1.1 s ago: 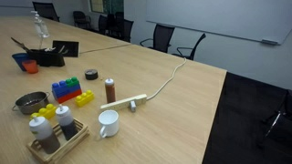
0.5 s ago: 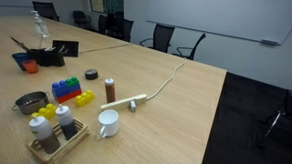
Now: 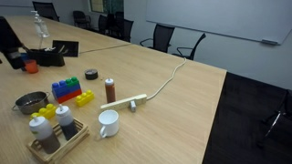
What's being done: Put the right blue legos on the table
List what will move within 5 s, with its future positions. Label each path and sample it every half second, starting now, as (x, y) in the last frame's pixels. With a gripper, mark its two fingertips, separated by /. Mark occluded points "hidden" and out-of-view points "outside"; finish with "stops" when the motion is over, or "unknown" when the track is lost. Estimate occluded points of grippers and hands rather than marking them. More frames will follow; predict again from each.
gripper: (19, 68)/outside (20, 68)/outside (33, 60)/(12, 57) (51, 66)/(34, 60) (57, 71)/(42, 64) (56, 71)/(41, 64) (58, 78)/(46, 71) (64, 85)/(54, 78) (65, 87)/(55, 80) (64, 90)/(55, 82) (65, 91)/(55, 84)

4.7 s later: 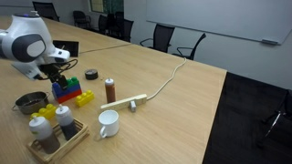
small blue lego block: (60, 87) (60, 87) (60, 87) (61, 86) (61, 84) (65, 80) (72, 81) (83, 90) (82, 102) (85, 103) (87, 108)
gripper: (65, 90)/(55, 83) (65, 92)/(55, 85) (65, 92)/(57, 87) (63, 91)/(59, 88) (64, 88)/(59, 85) (66, 80)/(62, 77) (74, 84)/(71, 81) (85, 94)/(83, 91) (83, 105)/(80, 102) (86, 107)/(83, 103) (87, 109)/(82, 103)

